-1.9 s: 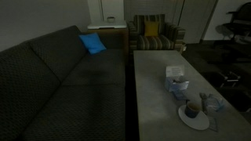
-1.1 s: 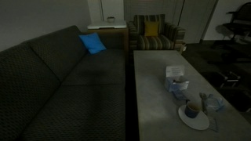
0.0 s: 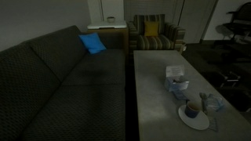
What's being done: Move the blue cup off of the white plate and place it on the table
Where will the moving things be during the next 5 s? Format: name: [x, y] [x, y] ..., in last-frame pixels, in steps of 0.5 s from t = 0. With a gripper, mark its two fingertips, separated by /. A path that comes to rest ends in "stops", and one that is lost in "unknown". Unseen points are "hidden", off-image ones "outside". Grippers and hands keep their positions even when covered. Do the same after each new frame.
gripper: outside outside outside outside outside [249, 78]/[242, 82] [242, 78]/[233, 82] [210, 80]/[201, 84] [190, 84]/[181, 88] [188, 83]/[180, 86] [184, 82]/[175, 84]

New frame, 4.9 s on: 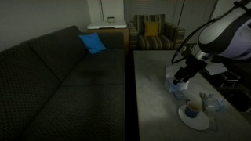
gripper: [184, 82]/[175, 84] [183, 88]/[173, 89] [188, 92]/[176, 93] [189, 94]/[177, 94] [190, 97]/[177, 97] [195, 101]/[181, 101] [195, 102]/[181, 102] [193, 102]/[183, 102] [189, 103]/[186, 103] [188, 104]/[186, 104] [184, 105]/[183, 105]

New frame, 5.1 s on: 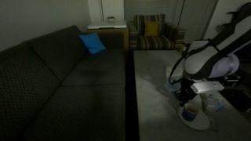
blue cup: [190, 112] [184, 113] [178, 113] [177, 110] [176, 111] [176, 113] [180, 114] stops
white plate: [194, 117] [194, 117] [194, 117] [194, 117] [194, 117] [194, 117] [197, 117] [199, 117] stops
small flat sachet: [212, 123] [212, 123] [212, 123] [212, 123] [212, 123] [212, 123] [214, 124] [216, 125] stops
gripper: [183, 105]/[182, 106] [176, 107]/[174, 107] [169, 107]/[168, 107] [170, 103]/[168, 104] [168, 104]/[167, 104] [169, 106]/[167, 106] [172, 107]/[171, 108] [175, 107]/[174, 108] [177, 107]/[173, 108] [179, 106]/[171, 108] [177, 97]/[165, 100]

